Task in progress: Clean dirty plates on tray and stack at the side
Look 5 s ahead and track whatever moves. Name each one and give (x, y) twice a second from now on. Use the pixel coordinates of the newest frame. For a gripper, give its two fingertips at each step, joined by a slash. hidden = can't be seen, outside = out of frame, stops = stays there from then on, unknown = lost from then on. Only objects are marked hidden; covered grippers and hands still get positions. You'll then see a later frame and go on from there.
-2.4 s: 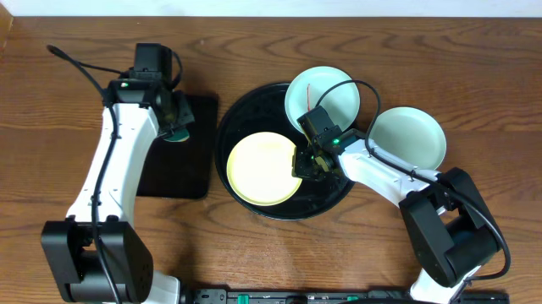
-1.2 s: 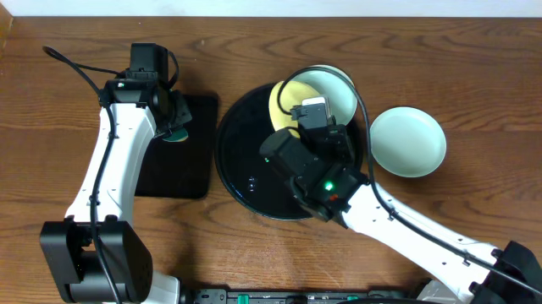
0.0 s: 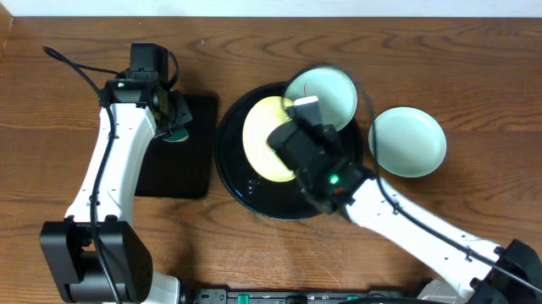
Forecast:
yellow plate: (275, 139) (310, 123) (409, 129) (409, 144) stops
green and yellow sponge: (174, 125) (174, 125) (174, 125) (174, 125) (186, 123) (198, 120) (205, 119) stops
robot's left gripper: (169, 122)/(172, 121) (169, 122)/(172, 121) (169, 122)/(172, 121) (169, 122)/(172, 121) (172, 122)/(174, 120) (195, 113)/(198, 112) (202, 115)/(204, 114) stops
robot's right gripper: (311, 127)/(311, 127) (352, 121)/(352, 121) (447, 143)/(447, 143) (445, 153)/(453, 160) (403, 114)/(418, 122) (359, 102)/(370, 105) (336, 129)/(341, 130) (317, 146)/(322, 146) (300, 154)/(314, 154) (335, 129)/(349, 131) (334, 133)/(345, 135)

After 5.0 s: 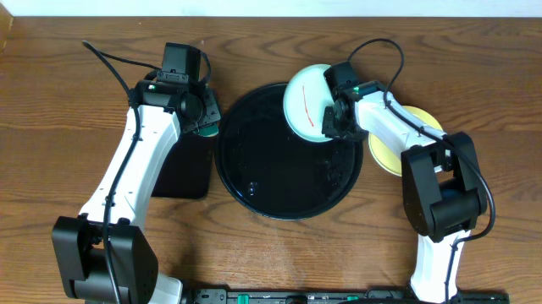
mint green plate: (318, 103) (284, 130) (268, 145) (268, 149) (268, 149) (256, 146) (273, 157) (290, 160) (281, 151) stops
robot's right gripper: (333, 132)/(345, 134) (310, 147)/(320, 147) (298, 164)/(310, 162) (289, 125)/(305, 123) (275, 124)/(288, 116) (288, 131)/(288, 131) (306, 160)/(315, 159) (300, 135)/(318, 129) (313, 139)/(313, 139) (306, 145)/(321, 144) (315, 131)/(315, 131)

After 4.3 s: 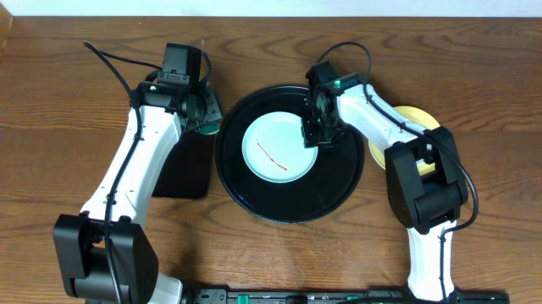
green and yellow sponge: (207, 118) (207, 119) (214, 120) (219, 121) (229, 120) (254, 127) (266, 134) (280, 145) (276, 128) (276, 126) (278, 130)
robot's left gripper: (203, 113)/(205, 112) (203, 114)/(206, 113) (210, 118)/(212, 117) (218, 117)/(220, 116) (225, 114)/(227, 114) (259, 124)/(261, 124) (264, 134)/(266, 134) (289, 155)/(292, 155) (275, 124)/(278, 124) (249, 124)/(252, 124) (276, 137)/(278, 138)
robot's right gripper: (307, 146)/(322, 145) (311, 132)/(320, 130) (318, 137)/(318, 137) (312, 135)/(320, 135) (315, 135)/(315, 135) (315, 140)/(315, 140) stops

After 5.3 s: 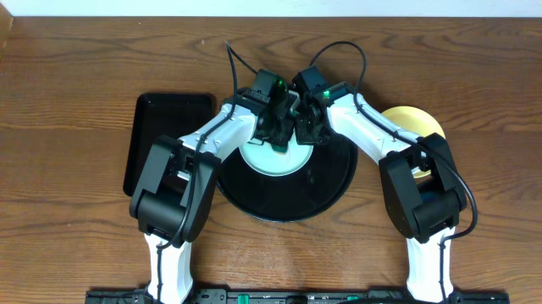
mint green plate: (276, 141) (276, 142) (274, 145) (274, 145) (275, 145) (276, 145) (279, 141) (290, 116) (298, 102) (303, 98) (308, 124)
green and yellow sponge: (279, 133) (270, 135) (266, 150) (269, 139) (251, 136) (235, 116) (222, 98) stops
robot's left gripper: (285, 134)/(287, 135) (258, 135)/(260, 136) (276, 154)/(278, 154) (260, 139)/(262, 139) (243, 142)/(245, 142) (235, 96)/(238, 96) (211, 92)/(213, 92) stops
robot's right gripper: (311, 140)/(311, 140) (310, 140)/(310, 140) (309, 141)/(309, 141) (309, 142)/(309, 142) (309, 142)/(309, 142) (308, 142)/(308, 142) (316, 126)/(316, 126) (326, 119)/(326, 119) (328, 106)/(328, 106) (329, 107)/(329, 107) (343, 113)/(343, 113)

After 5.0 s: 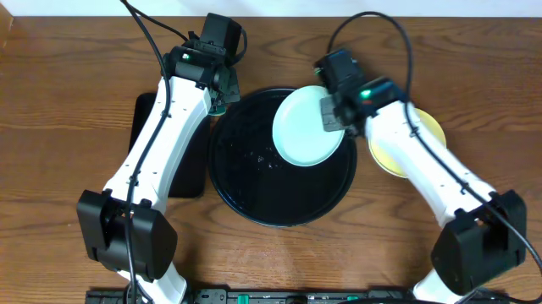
mint green plate: (308, 126) (370, 122) (416, 137) (406, 141) stops
green and yellow sponge: (218, 100) (218, 100) (217, 99) (202, 98) (156, 102) (165, 128) (169, 135) stops
robot's left gripper: (209, 92)/(211, 92) (209, 92)/(211, 92) (209, 92)/(211, 92) (198, 94)/(201, 94) (144, 94)/(147, 93) (163, 130)/(165, 130) (160, 140)/(183, 137) (167, 99)/(199, 91) (168, 94)/(201, 86) stops
robot's right gripper: (344, 113)/(344, 113) (411, 122)/(411, 122) (459, 147)/(459, 147) (438, 164)/(445, 168) (430, 109)/(458, 119) (400, 113)/(428, 120) (399, 114)/(426, 121) (394, 115)/(417, 121) (395, 108)/(437, 115) (414, 122)/(466, 122) (419, 129)/(474, 123)

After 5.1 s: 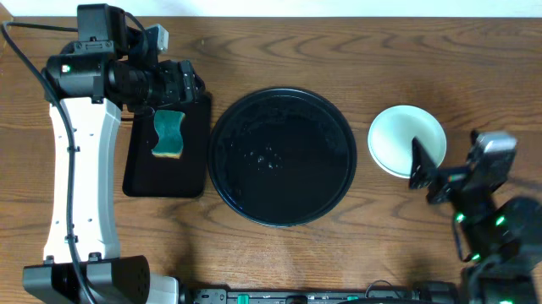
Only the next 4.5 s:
robot's left gripper: (168, 94)/(201, 86) (168, 94)/(201, 86) (168, 94)/(202, 86) (166, 94)/(200, 85) (157, 84)/(197, 87) (159, 133)/(200, 143) (164, 170)/(201, 176) (160, 171)/(198, 175) stops
robot's right gripper: (414, 139)/(467, 133) (390, 171)/(436, 165) (388, 176)/(433, 169) stops

